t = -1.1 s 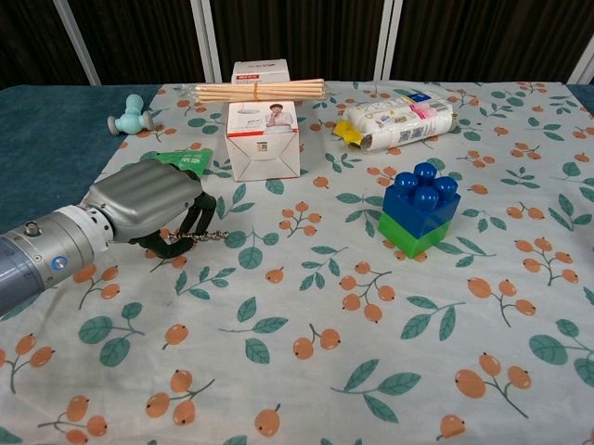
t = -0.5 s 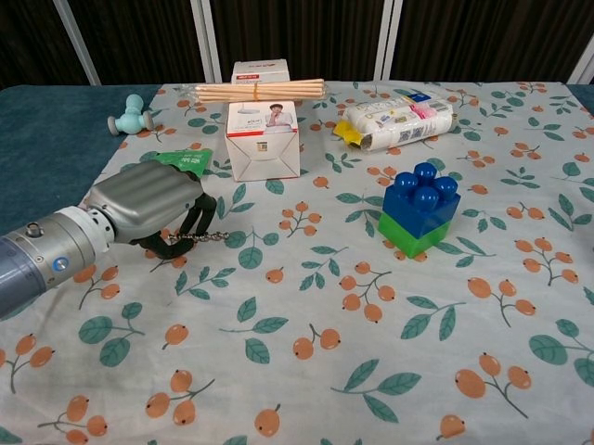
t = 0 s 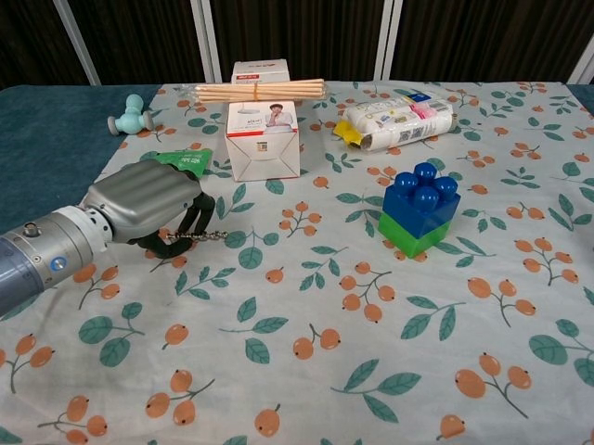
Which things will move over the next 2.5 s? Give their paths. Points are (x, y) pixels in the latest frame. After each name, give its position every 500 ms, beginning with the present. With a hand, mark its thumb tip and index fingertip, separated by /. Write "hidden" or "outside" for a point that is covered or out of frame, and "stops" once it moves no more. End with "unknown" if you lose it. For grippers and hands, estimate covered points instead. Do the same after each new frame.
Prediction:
beaded metal hair clip: (197, 235) (193, 218) (192, 159) (203, 91) (257, 81) (284, 92)
robot hand: (189, 242)/(197, 234) (186, 225)/(194, 216) (184, 166)/(193, 157) (195, 100)/(203, 90) (246, 90)/(254, 80) (273, 101)/(280, 91)

